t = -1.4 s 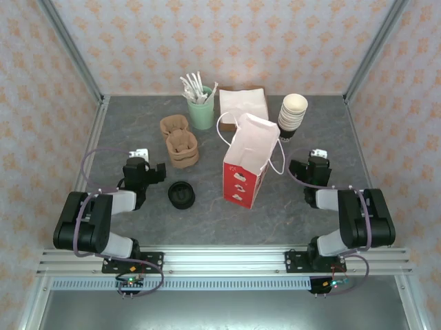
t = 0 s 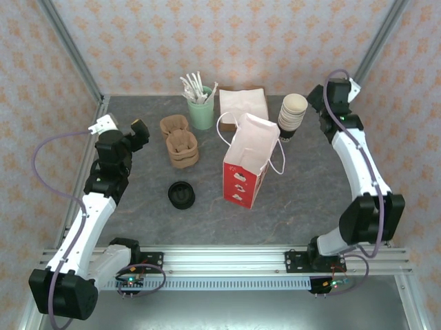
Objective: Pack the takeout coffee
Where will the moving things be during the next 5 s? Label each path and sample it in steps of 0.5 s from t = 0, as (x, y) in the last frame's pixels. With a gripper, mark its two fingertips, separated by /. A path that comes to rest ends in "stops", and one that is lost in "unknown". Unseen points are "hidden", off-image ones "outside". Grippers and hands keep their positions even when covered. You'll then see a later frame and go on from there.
green paper cup: (294, 108) (293, 108) (293, 107) (293, 107) (293, 103) (304, 100) (318, 96) (324, 99) (325, 102) (322, 105) (288, 120)
red and white paper bag: (249, 160) (249, 160) (249, 160) (249, 160) (249, 160) (249, 160) (249, 160) (257, 159) (272, 154) (282, 151) (282, 151)
robot's left gripper: (112, 135)/(136, 123) (121, 150)/(146, 139) (122, 152)/(147, 141) (122, 152)/(147, 141) (135, 149)/(158, 141) (164, 153)/(186, 155) (200, 178)/(212, 186) (228, 179)/(234, 186) (248, 175)/(254, 181) (265, 177)/(271, 184) (212, 157)/(221, 163)
robot's right gripper: (319, 94)/(337, 109) (306, 103)/(318, 113) (302, 103)/(309, 109) (303, 105)/(306, 107) (305, 103)/(305, 103) (319, 90)/(319, 90) (340, 89)/(340, 89) (344, 104)/(344, 104) (349, 107)/(349, 107) (347, 109)/(347, 109) (313, 120)/(313, 120)

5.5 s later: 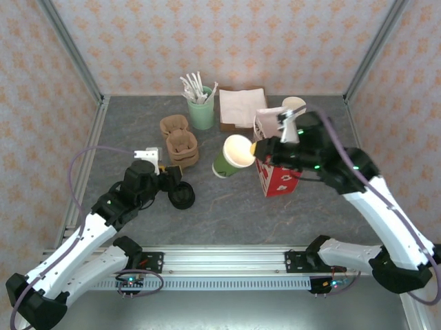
green paper cup: (234, 156) (216, 177) stops
black plastic lid: (181, 194) (181, 194) (181, 194) (181, 194) (181, 194) (182, 191) (185, 179) (192, 170) (199, 172) (207, 171) (220, 170)
robot's left gripper: (164, 168)/(177, 167) (157, 193)/(171, 189) (163, 196)/(173, 193) (166, 196)/(174, 194) (167, 195)/(173, 194) (169, 193)/(173, 192) (171, 179)/(174, 179) (180, 170)/(183, 169) (187, 172)/(189, 172) (182, 167)/(196, 169) (201, 165)/(213, 181)
robot's right gripper: (253, 149)/(253, 149) (228, 172)/(228, 172) (227, 172)/(227, 172) (226, 174)/(227, 174) (224, 174)/(233, 176) (225, 166)/(235, 168) (220, 162)/(228, 165) (208, 170)/(216, 172) (207, 171)/(212, 172) (215, 171)/(215, 171) (240, 166)/(240, 166)

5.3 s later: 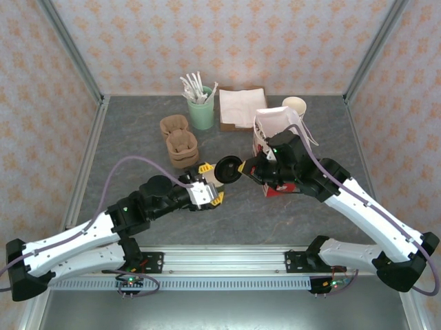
red and white paper bag: (282, 151) (282, 151) (282, 151) (282, 151) (282, 151) (282, 151) (282, 151) (283, 150) (287, 149) (291, 148) (294, 148)
black plastic lid: (228, 170) (228, 171) (229, 171) (230, 170) (218, 159) (204, 157) (199, 164) (201, 165) (202, 165) (204, 165) (206, 167)
robot's left gripper: (214, 169)/(222, 191) (218, 170)/(223, 185) (219, 172)/(222, 182) (222, 178)/(222, 180) (209, 164)/(209, 165) (190, 162)/(191, 162) (193, 168)/(194, 168) (195, 169)/(196, 169) (196, 169)/(197, 169) (197, 169)/(197, 169) (200, 169)/(201, 169)
robot's right gripper: (243, 170)/(243, 170) (243, 172)/(243, 172) (242, 172)/(242, 172) (244, 171)/(244, 171) (253, 161)/(261, 166) (231, 165)/(238, 168) (225, 165)/(232, 168) (240, 158)/(248, 161) (257, 155)/(265, 157) (270, 156)/(278, 158) (249, 156)/(256, 160)

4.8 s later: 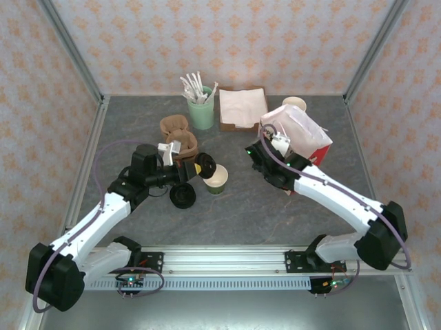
black plastic lid: (205, 166) (208, 168) (210, 171) (211, 173) (211, 174) (211, 174) (212, 174) (213, 174) stops
robot's left gripper: (199, 169)/(200, 169) (202, 172)/(203, 171) (204, 175)/(205, 174) (204, 176)/(206, 175) (202, 179)/(207, 176) (199, 181)/(207, 178) (200, 179)/(206, 177) (202, 178)/(208, 177) (200, 177)/(209, 176) stops
robot's right gripper: (263, 157)/(270, 159) (233, 160)/(240, 164) (220, 160)/(229, 166) (221, 160)/(231, 166) (220, 161)/(230, 168) stops

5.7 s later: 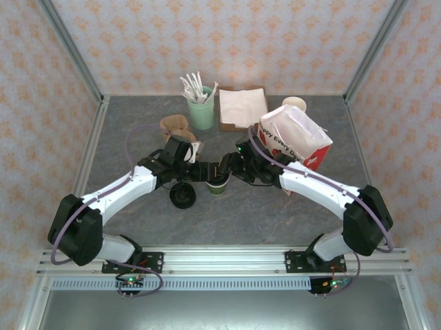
robot's left gripper: (203, 173)/(214, 173) (204, 176)/(215, 176) (203, 175)/(216, 175) (200, 171)/(210, 170) (199, 171)/(208, 170) (200, 171)/(208, 171) (199, 173)/(207, 172) (200, 174)/(207, 174) (198, 175)/(207, 175) (196, 168)/(207, 167) (162, 147)/(174, 142)
robot's right gripper: (223, 165)/(234, 170) (226, 168)/(237, 173) (225, 170)/(236, 175) (224, 170)/(235, 175) (224, 170)/(234, 175) (224, 172)/(235, 176) (224, 172)/(234, 176) (223, 173)/(233, 177) (222, 173)/(232, 177) (221, 167)/(232, 172) (211, 151)/(222, 155)

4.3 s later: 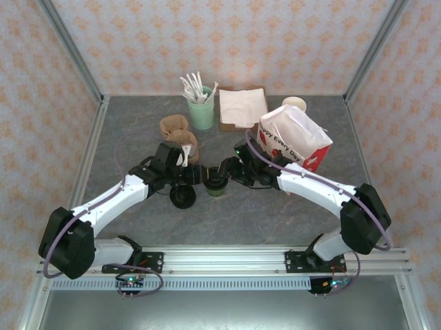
brown pulp cup carrier: (178, 137) (178, 137) (178, 137) (178, 137) (178, 137) (178, 137) (179, 137) (180, 137) (181, 135) (183, 133) (183, 113)
robot's left gripper: (197, 175)/(207, 174) (177, 151)/(189, 148) (160, 147)/(169, 141) (164, 146)/(171, 141) (165, 148)/(171, 144) (166, 149)/(172, 144) (170, 149)/(175, 146) (172, 149)/(176, 146) (173, 145)/(176, 143) (177, 141)/(177, 140) (173, 125)/(173, 125)
robot's right gripper: (222, 171)/(233, 175) (215, 156)/(226, 161) (209, 150)/(220, 155) (210, 152)/(220, 156) (210, 152)/(221, 157) (210, 152)/(221, 157) (211, 153)/(221, 157) (211, 154)/(222, 159) (212, 153)/(222, 158) (213, 153)/(222, 157) (220, 142)/(227, 145)

